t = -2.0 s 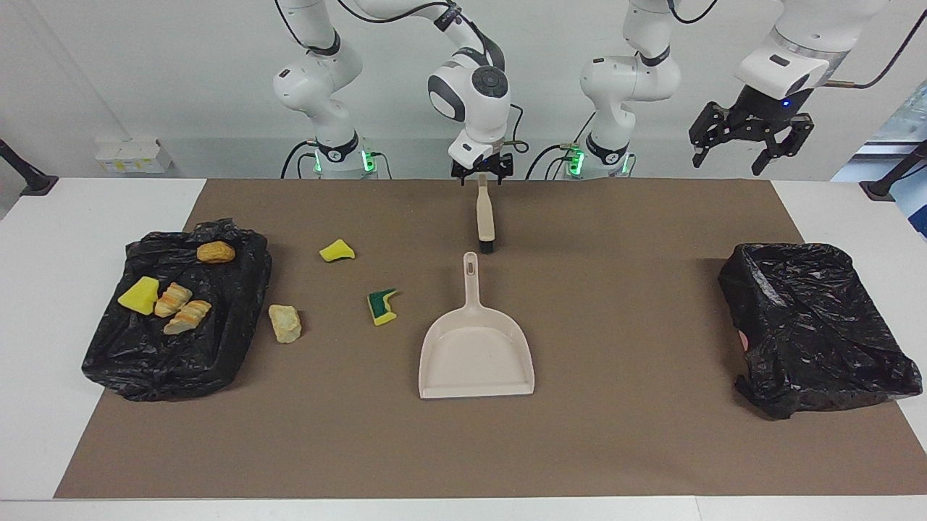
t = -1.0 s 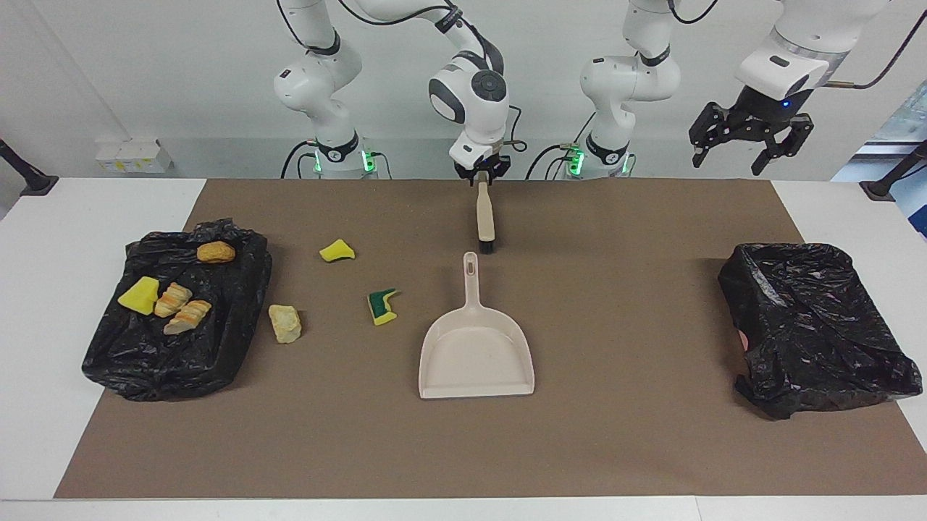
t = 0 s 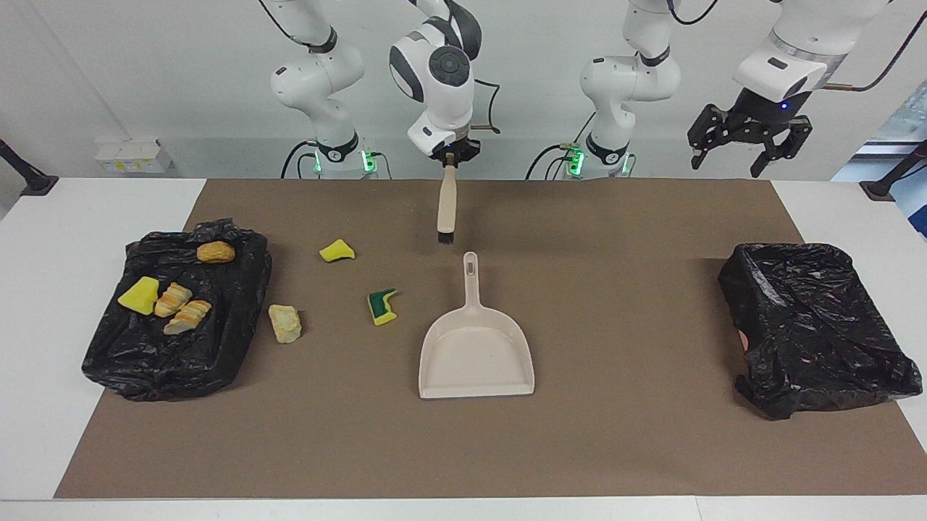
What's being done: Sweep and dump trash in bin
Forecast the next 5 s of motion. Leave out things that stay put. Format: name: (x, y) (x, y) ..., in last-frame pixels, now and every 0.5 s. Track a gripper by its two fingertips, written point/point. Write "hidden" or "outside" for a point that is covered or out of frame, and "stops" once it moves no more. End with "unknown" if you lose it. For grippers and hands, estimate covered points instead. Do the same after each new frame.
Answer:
beige hand brush: (448, 201) (379, 220) (309, 253) (267, 295) (289, 304) (338, 294) (349, 282) (321, 264) (313, 240) (312, 227) (327, 235)
beige dustpan: (475, 344) (475, 344) (475, 344) (475, 344) (475, 344) (475, 344) (475, 344) (477, 340) (486, 324) (492, 316) (486, 309)
green and yellow sponge piece: (382, 307) (382, 307) (382, 307) (382, 307) (383, 307) (384, 307) (401, 300) stops
pale bread piece: (285, 323) (285, 323) (285, 323) (285, 323) (297, 320) (348, 308) (375, 298) stops
left gripper: (445, 166)/(456, 166) (383, 181)/(394, 182) (310, 214)/(323, 216) (265, 252)/(278, 253) (279, 263)/(292, 263) (320, 257)/(333, 255) (331, 245)/(344, 242) (314, 224)/(327, 223) (315, 203)/(327, 203) (316, 192)/(329, 194) (336, 200)/(347, 202)
right gripper: (694, 168)/(755, 177) (645, 194)/(705, 203) (553, 226)/(608, 236) (492, 256)/(542, 263) (461, 278)/(508, 283) (456, 289)/(497, 293) (462, 293)/(487, 296) (472, 289)/(487, 291) (502, 271)/(518, 276) (532, 277)/(543, 282) (534, 278)/(541, 283)

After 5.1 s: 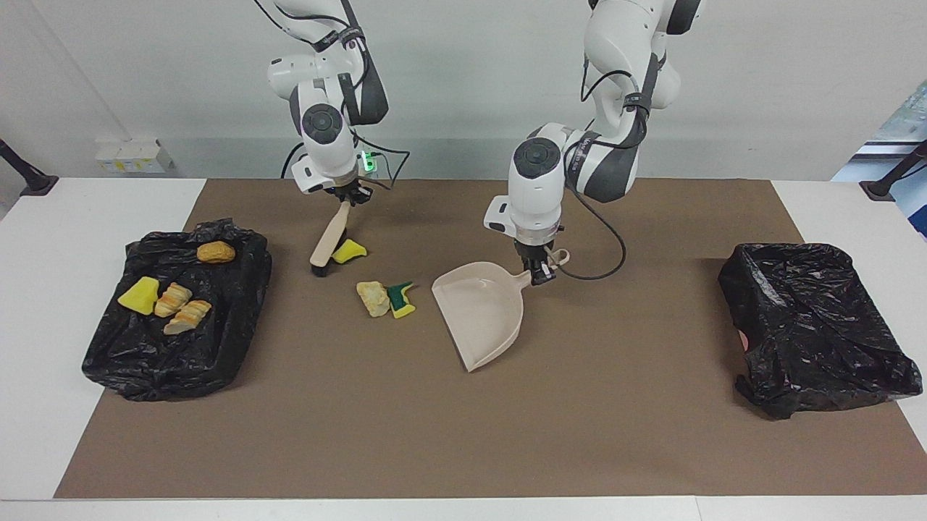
beige hand brush: (330, 237) (358, 252) (404, 258) (408, 260) (386, 263) (396, 287) (437, 277) (428, 264) (430, 241) (461, 220) (481, 225)
beige dustpan: (484, 307) (476, 296) (472, 287) (473, 284) (475, 282) (476, 282) (483, 285) (491, 287) (517, 289) (574, 289) (676, 282)
yellow sponge piece: (349, 252) (374, 263) (424, 266) (452, 264) (467, 263) (469, 263) (478, 263) (487, 265) (513, 267) (569, 266) (663, 258)
green and yellow sponge piece: (401, 300) (402, 300) (449, 298) (473, 296) (479, 295) (481, 295) (492, 298) (500, 302) (525, 305) (585, 307) (693, 300)
pale bread piece: (374, 298) (375, 299) (404, 307) (416, 309) (416, 307) (421, 306) (465, 290) (475, 292) (500, 294) (555, 294) (658, 286)
left gripper: (340, 203)/(352, 204) (367, 217)/(378, 218) (399, 220)/(412, 220) (397, 222)/(410, 221) (376, 225)/(387, 224) (380, 250)/(392, 247) (418, 242)/(431, 238) (411, 230)/(424, 227) (414, 206)/(427, 204) (448, 187)/(459, 185) (469, 193)/(486, 192)
right gripper: (533, 278)/(540, 284) (525, 274)/(531, 280) (520, 268)/(526, 273) (522, 265)/(527, 272) (524, 264)/(530, 271) (526, 263)/(531, 271) (533, 266)/(539, 272) (543, 270)/(549, 276) (573, 275)/(578, 283) (638, 274)/(644, 281) (745, 256)/(754, 265)

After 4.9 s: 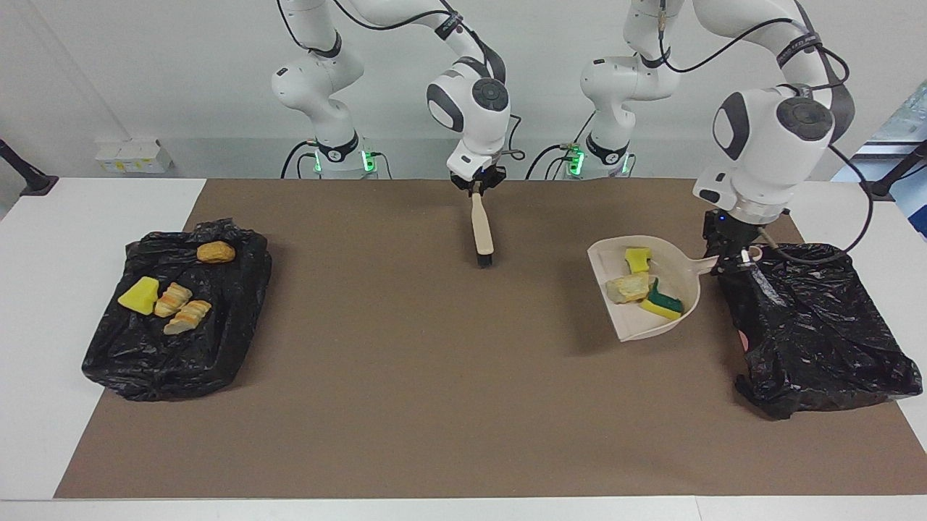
beige dustpan: (647, 284) (754, 277) (835, 274) (868, 275) (887, 271) (889, 262) (884, 268) (884, 268) (879, 266) (851, 271) (768, 303)
yellow sponge piece: (637, 260) (735, 252) (814, 247) (846, 246) (853, 246) (848, 239) (835, 252) (832, 255) (826, 279) (821, 287) hidden
green and yellow sponge piece: (662, 302) (777, 293) (861, 289) (888, 293) (891, 295) (891, 284) (830, 312) (821, 316) stops
pale bread piece: (629, 288) (738, 281) (815, 279) (823, 287) (776, 305) (776, 305) (776, 305) (776, 305) (776, 305) (776, 305) hidden
left gripper: (471, 192)/(482, 191) (460, 194)/(490, 192) (430, 189)/(474, 184) (367, 194)/(417, 184) (276, 205)/(332, 194) (198, 211)/(256, 201) (203, 195)/(261, 193) stops
right gripper: (718, 263)/(726, 272) (821, 240)/(833, 249) (905, 234)/(917, 245) outside outside outside outside outside outside outside (819, 254)/(832, 262)

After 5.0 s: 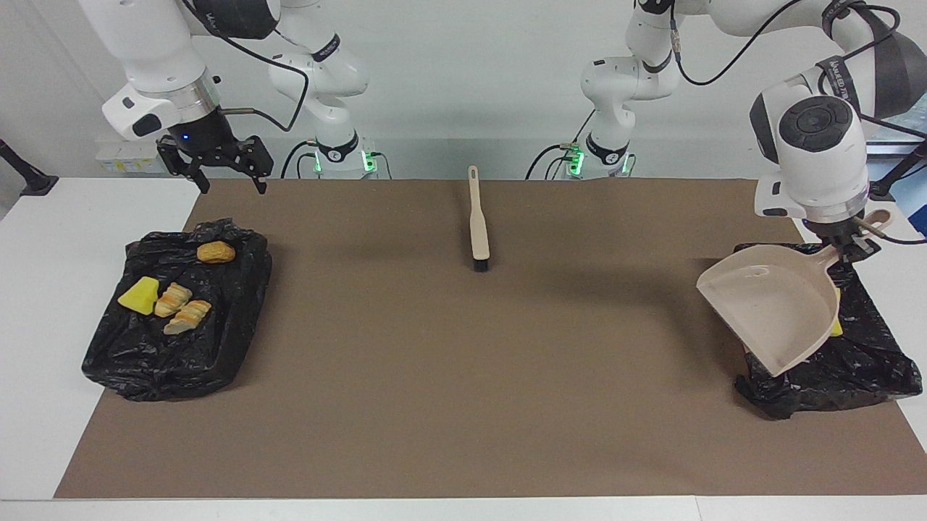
beige dustpan: (778, 300) (673, 332) (572, 347) (519, 344) (484, 347) (479, 355) stops
right gripper: (831, 252)/(844, 260) (707, 273)/(720, 278) (582, 286)/(596, 289) (515, 287)/(529, 288) (477, 291)/(490, 292) (468, 301)/(490, 302) (488, 294)/(529, 296) (550, 268)/(599, 268) (622, 219)/(676, 223) (684, 177)/(743, 183) (702, 173)/(761, 179)

